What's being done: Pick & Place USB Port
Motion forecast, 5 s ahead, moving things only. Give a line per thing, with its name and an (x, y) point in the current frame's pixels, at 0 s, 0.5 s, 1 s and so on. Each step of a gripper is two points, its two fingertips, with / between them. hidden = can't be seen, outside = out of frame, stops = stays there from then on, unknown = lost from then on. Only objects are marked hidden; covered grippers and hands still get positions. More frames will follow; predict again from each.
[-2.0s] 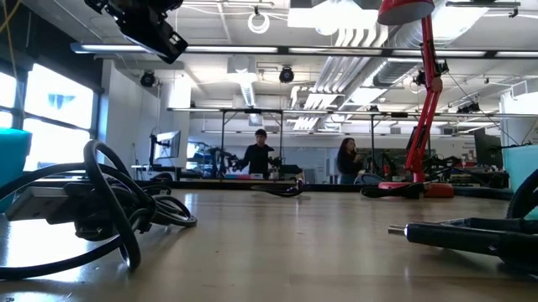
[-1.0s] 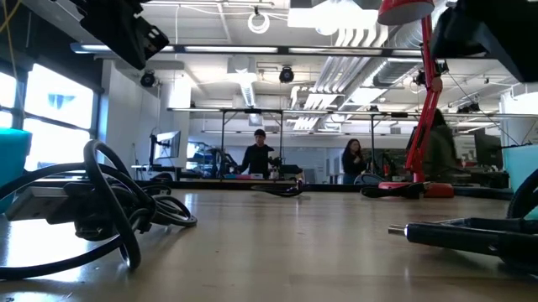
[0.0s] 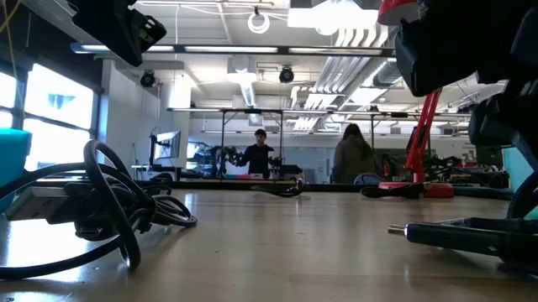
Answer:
black coiled USB cable: (492, 231) (459, 184) (408, 113) hidden hidden hidden hidden hidden (114, 10) hidden hidden
robot's left gripper: (138, 62)/(138, 62) (140, 63)/(140, 63) (173, 1)/(173, 0) outside outside outside outside outside outside outside outside
robot's right gripper: outside outside (400, 39)/(401, 41) outside outside outside outside outside outside outside (291, 27)/(290, 34)

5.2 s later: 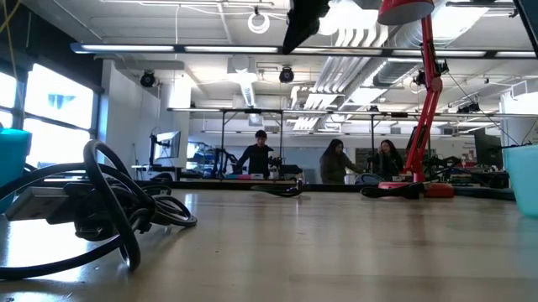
thin black coiled cable: (279, 190) (279, 190) (279, 190) (278, 190) (277, 179) (283, 85) (284, 35) (283, 32) (283, 32) (280, 38) (263, 40)
robot's left gripper: outside outside outside outside (159, 44)/(156, 20) (208, 32)/(202, 34) outside (262, 0)/(252, 13) outside/(254, 1) outside (274, 6)/(266, 19)
robot's right gripper: (286, 46)/(285, 53) (279, 83)/(276, 88) (283, 158)/(281, 160) (285, 196)/(282, 194) (298, 191)/(298, 191) (299, 54)/(299, 54) (297, 11)/(297, 11) (295, 7)/(295, 7) stops

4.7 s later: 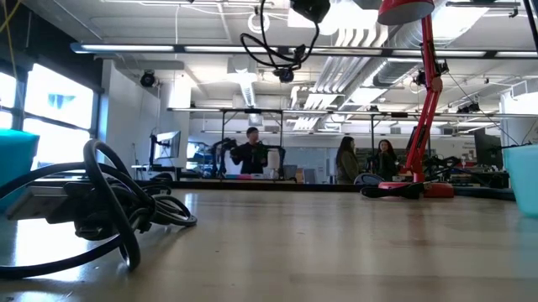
thin black coiled cable: (279, 40) (252, 40) (224, 39) (203, 39) hidden hidden hidden hidden hidden hidden hidden
robot's left gripper: outside (267, 21)/(266, 22) (253, 18)/(252, 18) outside outside outside outside outside outside outside (163, 18)/(162, 21)
robot's right gripper: (297, 6)/(297, 6) (295, 5)/(295, 5) (291, 5)/(289, 19) (301, 15)/(303, 19) (299, 17)/(300, 24) (300, 13)/(300, 22) (309, 18)/(307, 27) (308, 17)/(307, 27) (305, 16)/(304, 25) (307, 13)/(306, 24) (322, 21)/(319, 32)

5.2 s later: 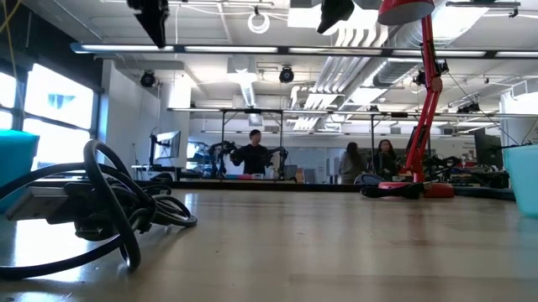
robot's left gripper: (164, 47)/(161, 48) (168, 101)/(165, 102) (170, 134)/(168, 132) (158, 145)/(164, 144) (148, 163)/(157, 165) (138, 174)/(147, 175) (138, 182)/(149, 183) (142, 180)/(152, 182) (147, 175)/(159, 177) (147, 176)/(160, 177) (140, 185)/(153, 185)
robot's right gripper: (323, 21)/(320, 32) (323, 21)/(320, 32) (320, 21)/(317, 31) (326, 23)/(322, 33) (331, 24)/(328, 35) (331, 24)/(328, 35) (332, 23)/(329, 35) (331, 20)/(328, 32) (331, 20)/(327, 32) (329, 19)/(325, 31) (331, 71)/(327, 81)

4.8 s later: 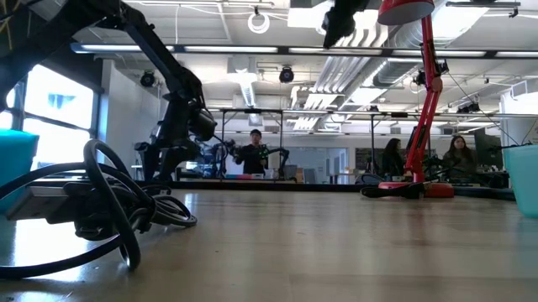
black looped cable: (145, 185) (145, 185) (153, 185) (174, 113) (103, 34) hidden hidden hidden hidden hidden hidden
small black cable: (145, 193) (145, 193) (145, 193) (145, 193) (145, 193) (145, 193) (145, 193) (145, 193) (145, 193) (150, 185) (163, 165)
teal plastic bin: (16, 169) (4, 156) (6, 161) stops
robot's left gripper: (147, 180)/(161, 180) (145, 185)/(153, 185) (157, 179)/(157, 179) (179, 114)/(179, 114) (136, 10)/(136, 9) outside outside outside (73, 94)/(60, 75) (137, 148)/(128, 144) (134, 189)/(113, 186)
robot's right gripper: (330, 37)/(326, 48) (331, 84)/(325, 97) (327, 68)/(322, 79) (332, 25)/(329, 33) (338, 8)/(335, 16) outside/(325, 5) outside/(328, 1) outside outside outside outside/(328, 3)

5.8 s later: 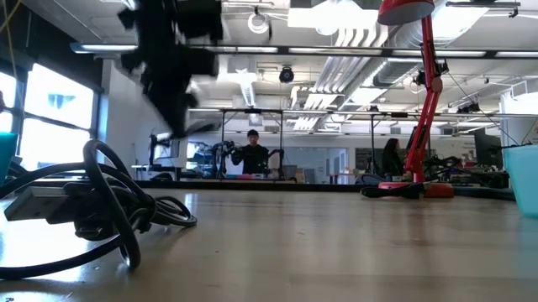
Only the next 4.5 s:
robot's left gripper: (177, 139)/(176, 139) outside outside outside outside (239, 1)/outside outside outside outside outside
robot's right gripper: outside outside outside outside outside outside outside outside outside (409, 103)/(407, 102)

